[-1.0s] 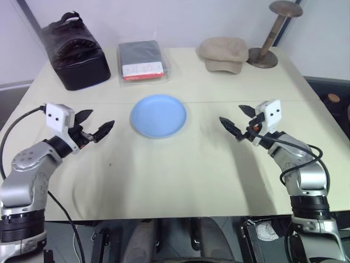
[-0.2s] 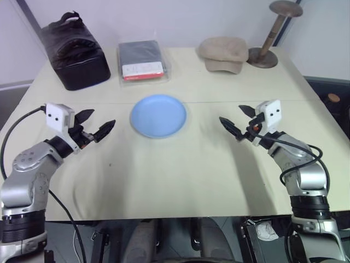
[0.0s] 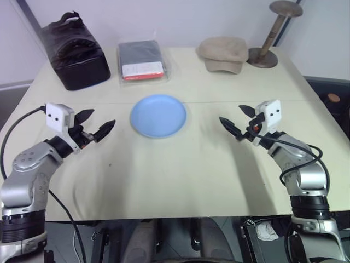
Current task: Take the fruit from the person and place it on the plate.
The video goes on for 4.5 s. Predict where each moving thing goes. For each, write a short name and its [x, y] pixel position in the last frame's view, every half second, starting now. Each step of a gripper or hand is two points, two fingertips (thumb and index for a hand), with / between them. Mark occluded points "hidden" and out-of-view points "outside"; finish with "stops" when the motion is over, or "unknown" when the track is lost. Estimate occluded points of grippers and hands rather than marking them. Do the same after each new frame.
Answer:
orange-yellow toy fruit: hidden hidden [262, 79] [229, 77] [229, 77] [229, 76] [229, 76] [227, 76] [170, 95] [166, 116]
left gripper: [94, 110]/[115, 120] [94, 109]/[115, 119] [94, 109]/[115, 119] [99, 103]/[119, 116] [126, 81]/[139, 104] [135, 94]/[145, 116] [135, 101]/[145, 123] [134, 107]/[145, 128] [110, 117]/[126, 134] [103, 115]/[121, 131]
right gripper: [219, 117]/[238, 106] [219, 117]/[238, 106] [219, 117]/[238, 106] [220, 117]/[239, 106] [223, 111]/[244, 99] [220, 88]/[242, 76] [213, 81]/[233, 72] [211, 77]/[231, 71] [157, 97]/[174, 90] [148, 106]/[165, 97]
person's hand: outside outside [270, 75]/[250, 83] [232, 68]/[213, 76] [231, 68]/[212, 77] [231, 67]/[212, 76] [233, 63]/[216, 73] [235, 55]/[224, 66] [334, 100]/[335, 95] outside

